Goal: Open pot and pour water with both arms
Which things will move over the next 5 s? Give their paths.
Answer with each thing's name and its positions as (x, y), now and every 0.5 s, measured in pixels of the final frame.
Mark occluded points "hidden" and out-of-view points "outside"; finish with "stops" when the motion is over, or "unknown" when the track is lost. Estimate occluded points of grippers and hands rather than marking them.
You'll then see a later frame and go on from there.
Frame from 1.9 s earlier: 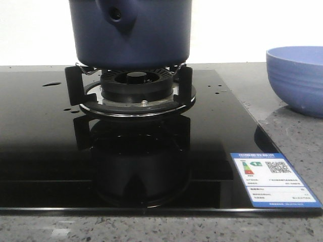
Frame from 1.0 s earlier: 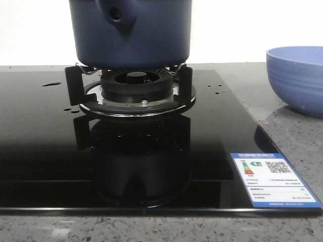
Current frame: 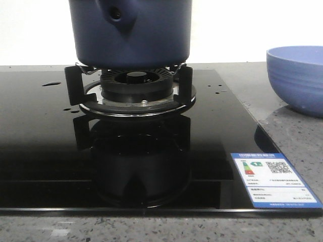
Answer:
dark blue pot: (132, 33) (132, 33) (132, 33) (132, 33) (132, 33) (133, 33) (139, 32) (144, 31) stops

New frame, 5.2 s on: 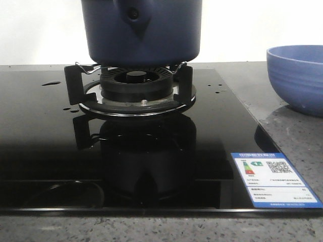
light blue bowl: (299, 79) (298, 73) (296, 49) hidden hidden hidden hidden hidden hidden hidden hidden

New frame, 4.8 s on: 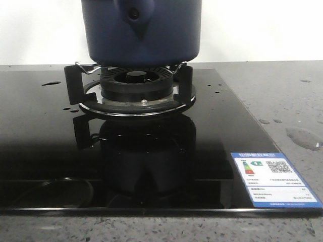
light blue bowl: hidden hidden hidden hidden hidden hidden hidden (301, 28) (299, 63) (300, 73) (300, 73)

